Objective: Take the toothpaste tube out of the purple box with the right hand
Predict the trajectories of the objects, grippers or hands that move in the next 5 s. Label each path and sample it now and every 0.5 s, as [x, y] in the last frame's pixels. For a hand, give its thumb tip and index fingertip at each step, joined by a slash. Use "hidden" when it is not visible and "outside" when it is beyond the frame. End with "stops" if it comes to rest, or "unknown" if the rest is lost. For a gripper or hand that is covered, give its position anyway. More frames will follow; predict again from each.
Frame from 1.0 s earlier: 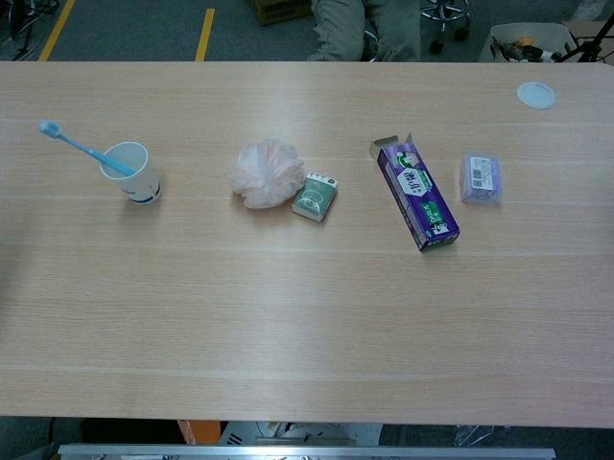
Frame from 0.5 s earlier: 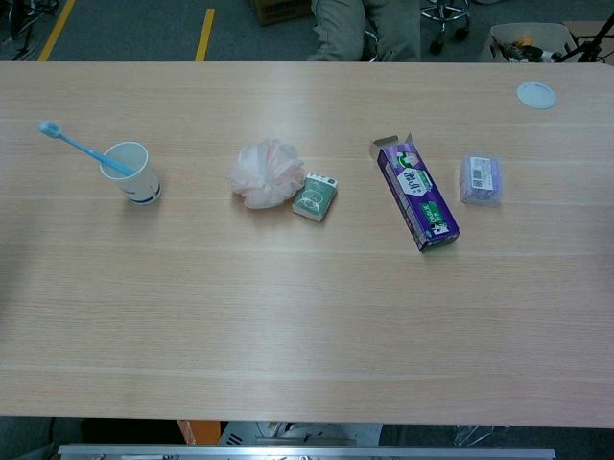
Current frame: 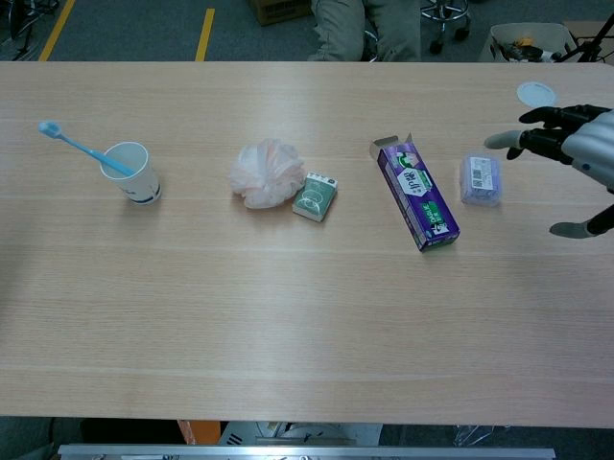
purple toothpaste box: [417, 195] [417, 195] [417, 195] [422, 190] [423, 190] [423, 190] [423, 191] [422, 179] [428, 172] [442, 166] [433, 191]
purple and white toothpaste tube: hidden hidden hidden hidden hidden hidden hidden hidden [332, 228] [317, 241] [313, 244]
clear plastic case with barcode: [481, 179] [481, 179] [481, 179] [485, 169] [485, 167] [485, 167] hidden [486, 165] stops
right robot hand: [551, 229]/[485, 143] [458, 275]/[376, 214] [455, 274]/[380, 219] [504, 254]/[436, 194] [494, 223]/[440, 152] [481, 214]/[432, 145] [472, 214]/[429, 164] [462, 190]/[429, 150] [469, 176]/[431, 140] [485, 171]/[452, 133] [488, 187]/[441, 123]

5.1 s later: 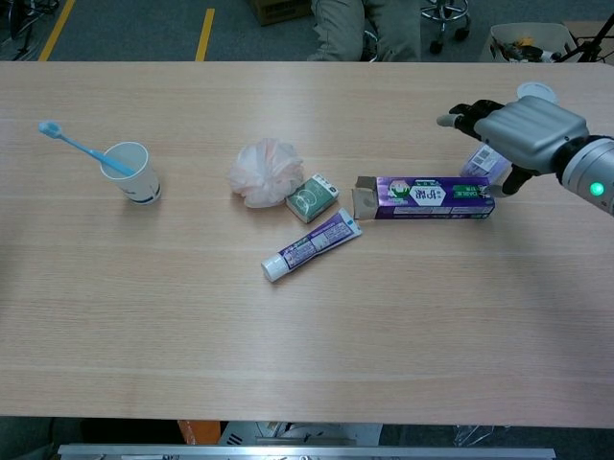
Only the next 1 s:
right robot hand: [487, 191]/[437, 121] [582, 157]/[554, 57] outside

